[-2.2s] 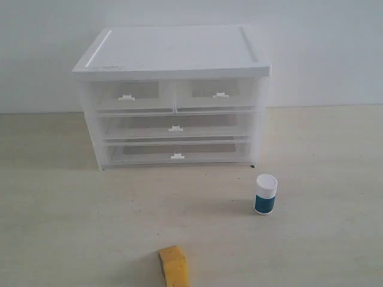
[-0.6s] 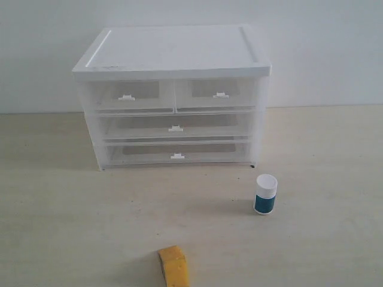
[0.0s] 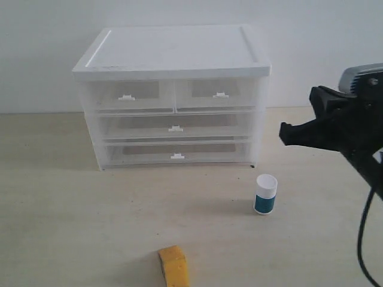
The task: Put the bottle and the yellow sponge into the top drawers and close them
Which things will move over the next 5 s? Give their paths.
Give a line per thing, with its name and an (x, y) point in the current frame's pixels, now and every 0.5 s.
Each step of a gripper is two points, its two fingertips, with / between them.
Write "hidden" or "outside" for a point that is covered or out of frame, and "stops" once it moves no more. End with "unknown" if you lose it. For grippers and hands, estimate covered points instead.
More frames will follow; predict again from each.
small clear plastic drawer: (214, 93) (214, 93) (214, 93) (214, 93) (214, 93) (214, 93) (214, 93) (215, 96) (219, 104) (220, 109) (221, 110)
robot's right gripper: (315, 94)/(315, 94) (256, 102)/(256, 102) (209, 102)/(241, 98) (210, 99)/(249, 96) (211, 97)/(250, 94) (215, 96)/(249, 94) (215, 96)/(231, 94) (212, 99)/(228, 97) (216, 117)/(233, 114) (211, 124)/(234, 121) (198, 154)/(250, 144)

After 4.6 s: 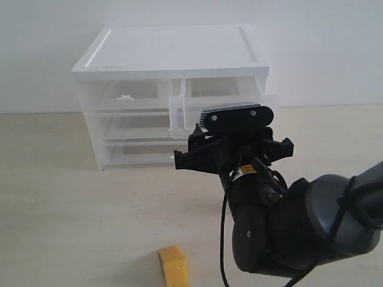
robot's right gripper: (202, 127)/(244, 122) (202, 161)/(252, 149) (201, 249)/(201, 249) (283, 254)/(284, 254) (275, 203)/(311, 177) (268, 195)/(307, 175) (259, 203)/(296, 189) (243, 203)/(278, 190) (246, 200)/(281, 185) (252, 195)/(269, 188) (252, 191)/(270, 183)

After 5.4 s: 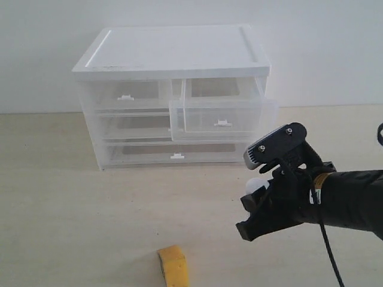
white bottle with teal label: (259, 197) (295, 188) (292, 126) (255, 80) (230, 78) (222, 81) (218, 81) (220, 87) (238, 105) stops
robot's right gripper: (248, 205)/(265, 192) (280, 216)/(295, 196) (302, 146)/(301, 117) (246, 88)/(246, 61) (225, 89)/(223, 66) (219, 98)/(218, 76) (214, 96)/(212, 74) (212, 97)/(211, 68) (205, 92)/(206, 49) (251, 45)/(255, 38) (267, 76)/(267, 76)

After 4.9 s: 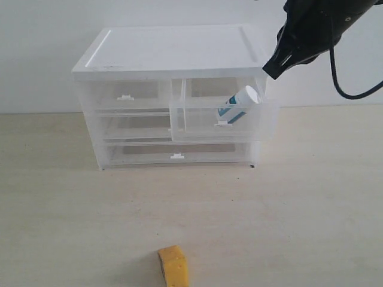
white bottle with teal label: (238, 105) (233, 110) (228, 114) (226, 116) (226, 116) (226, 114) (225, 108) (223, 102) (223, 99) (222, 98) (221, 91)
small clear plastic drawer: (221, 111) (223, 112) (224, 114) (224, 114) (224, 114) (224, 113) (221, 108) (218, 103) (217, 100) (217, 100) (215, 96)
robot's right gripper: (278, 65)/(278, 65) (253, 89)/(253, 89) (245, 87)/(245, 87) (266, 57)/(266, 57) (236, 110)/(236, 110) (224, 139)/(224, 139) (225, 124)/(225, 124) (222, 93)/(222, 93) (224, 98)/(224, 98) (223, 104)/(223, 104) (218, 90)/(218, 90)

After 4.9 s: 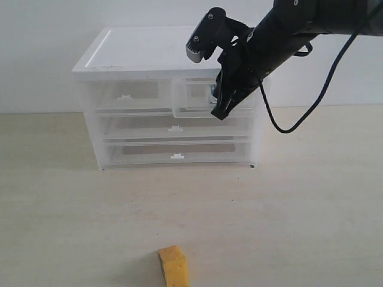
robot's right gripper: (219, 94)/(219, 94) (217, 86)/(217, 86) (247, 130)/(247, 130) (363, 112)/(363, 112) outside outside outside outside outside outside outside

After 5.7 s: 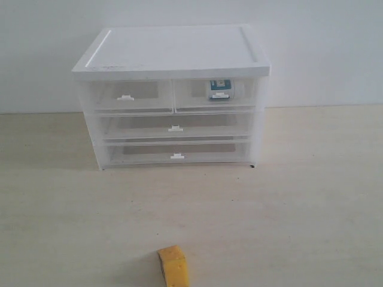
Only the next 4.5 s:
robot's left gripper: outside outside outside outside outside (7, 83)/(10, 83) (70, 110)/(72, 110) (108, 106)/(116, 107) (103, 100)/(146, 105) (100, 109)/(140, 110)

